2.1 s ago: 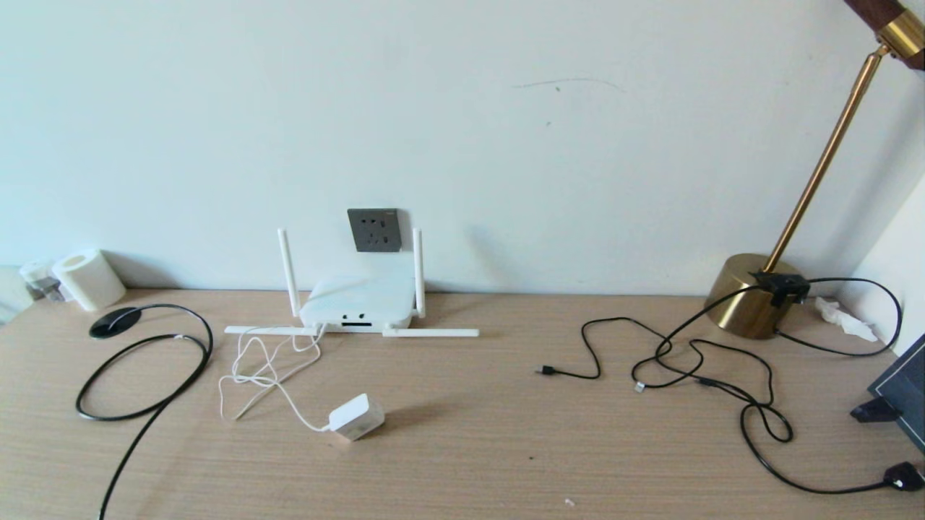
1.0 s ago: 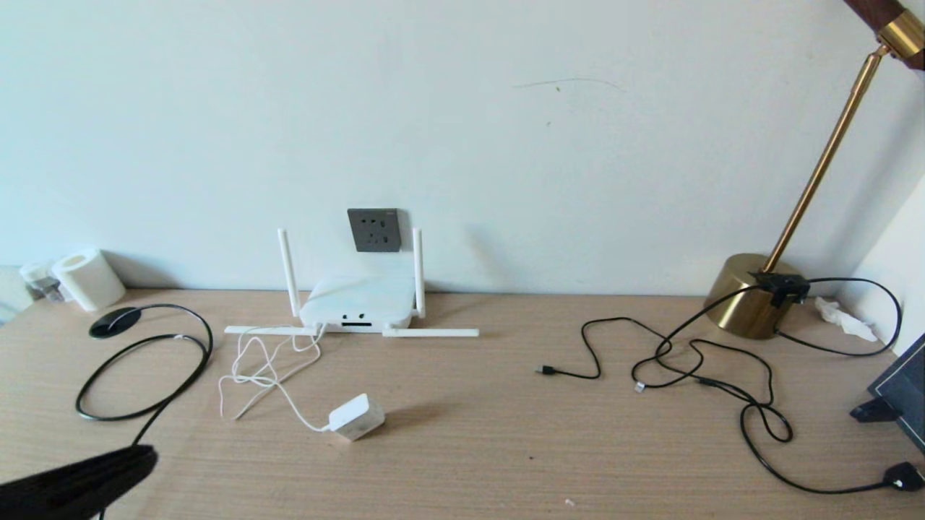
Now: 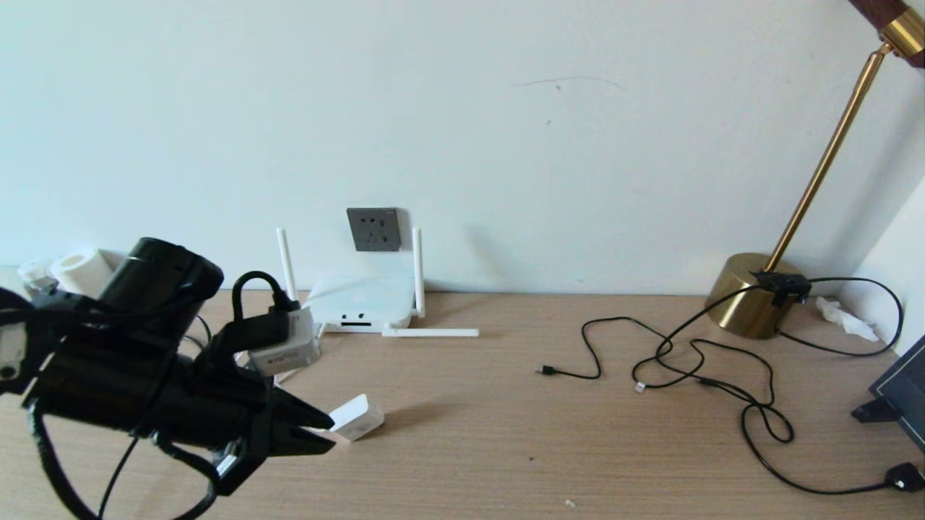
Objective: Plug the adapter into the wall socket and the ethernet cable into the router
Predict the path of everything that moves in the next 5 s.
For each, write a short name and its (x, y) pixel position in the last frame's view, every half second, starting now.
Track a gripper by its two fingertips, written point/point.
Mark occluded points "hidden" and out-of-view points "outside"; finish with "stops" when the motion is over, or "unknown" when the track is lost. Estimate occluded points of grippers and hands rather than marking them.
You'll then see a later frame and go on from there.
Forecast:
robot's left gripper: (327, 418)/(329, 433) (338, 390)/(346, 441) (344, 385)/(351, 446) (347, 378)/(356, 440) (351, 379)/(361, 441) (354, 377)/(365, 437) (354, 372)/(365, 433) (357, 370)/(368, 430) (360, 374)/(369, 423) (364, 387)/(367, 404) (375, 392)/(378, 408)

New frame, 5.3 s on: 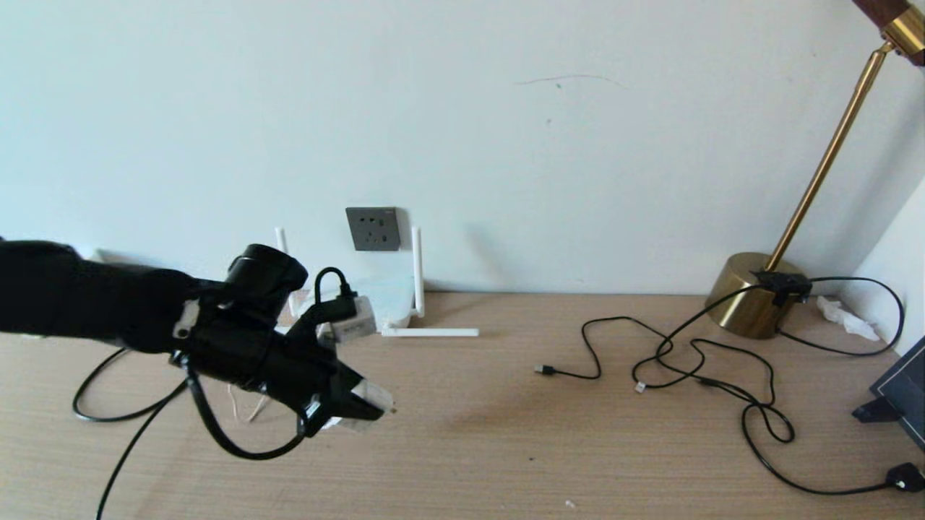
white power adapter: (363, 404) (303, 461) (303, 471) (324, 420) (342, 383) (354, 367) (366, 351) (359, 332) (354, 301) (355, 275) (354, 266)
robot's left gripper: (372, 391)/(377, 408) (313, 431)/(322, 450) (313, 426)/(325, 432) (332, 372)/(348, 374) (337, 372)/(355, 374) (359, 362)/(377, 366) (367, 332)/(385, 336) (366, 310)/(384, 313) (350, 292)/(368, 294) (353, 259)/(371, 261) (354, 253)/(371, 255)

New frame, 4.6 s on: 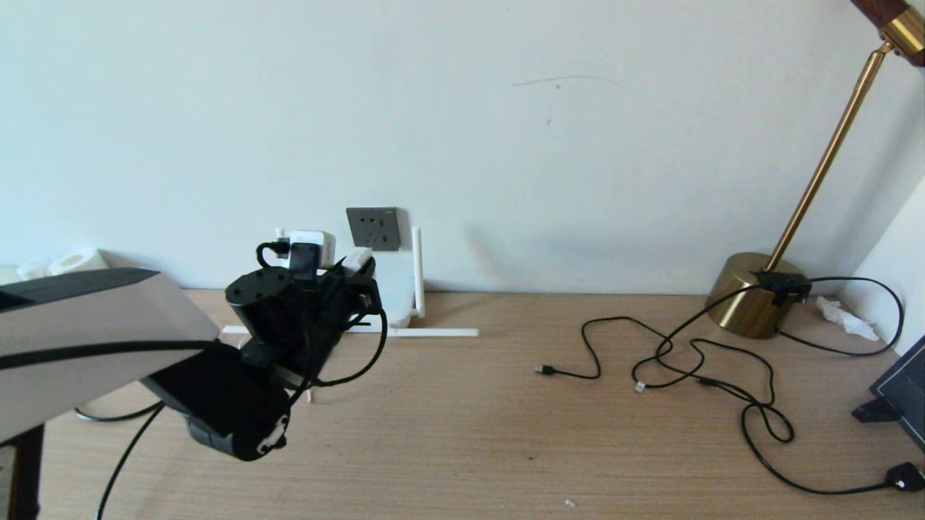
white power adapter: (356, 270) (354, 265) (351, 254) (351, 251) (353, 252) (353, 250) stops
robot's left gripper: (353, 257)/(371, 259) (353, 252)/(371, 254) (350, 244)/(368, 245) (349, 240)/(367, 241) (354, 240)/(371, 241) (351, 241)/(367, 243) (352, 233)/(369, 235) (354, 236)/(370, 238) (351, 234)/(368, 236) stops

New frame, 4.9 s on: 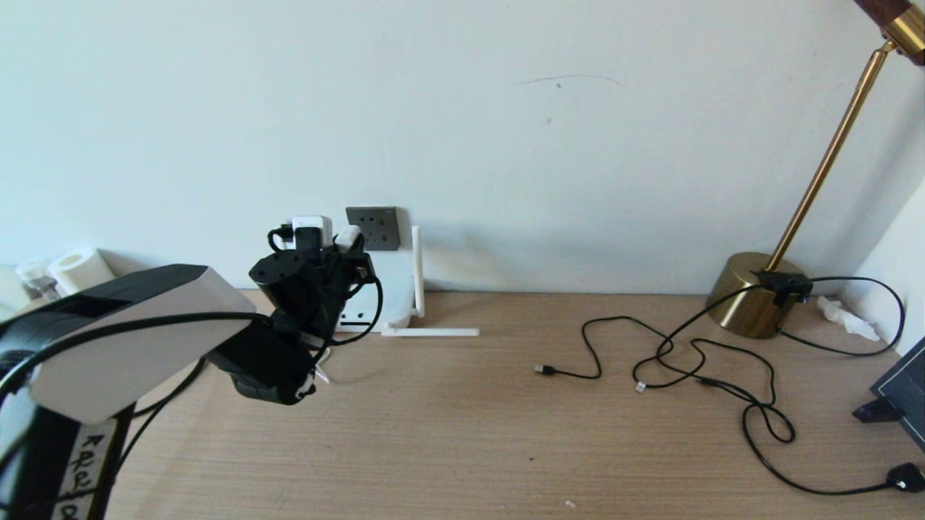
white power adapter: (347, 246) (358, 243) stops

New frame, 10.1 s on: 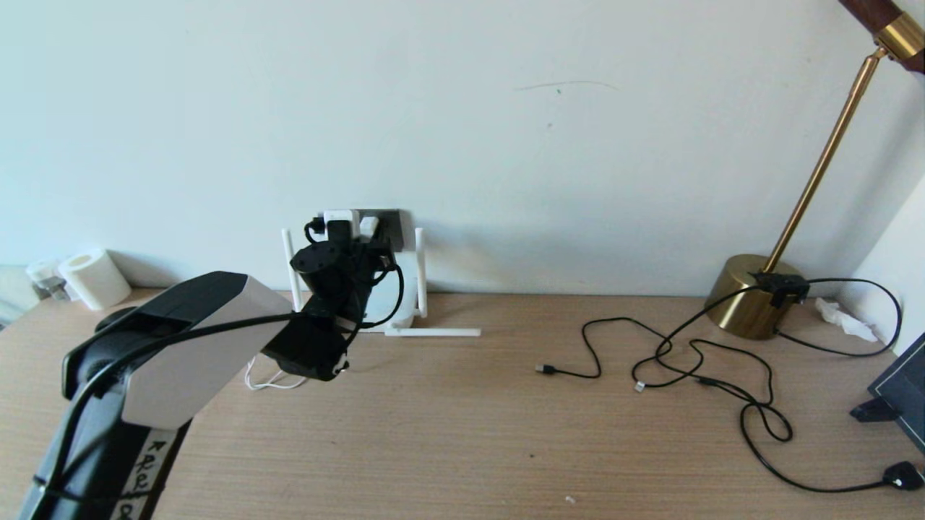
robot's left gripper: (364, 236)/(379, 236) (365, 231)/(381, 231) (362, 230)/(383, 230) (354, 231)/(394, 231) (346, 225)/(400, 226) (318, 205)/(370, 209) (292, 285)/(294, 287) outside outside (266, 514)/outside (276, 503)/outside

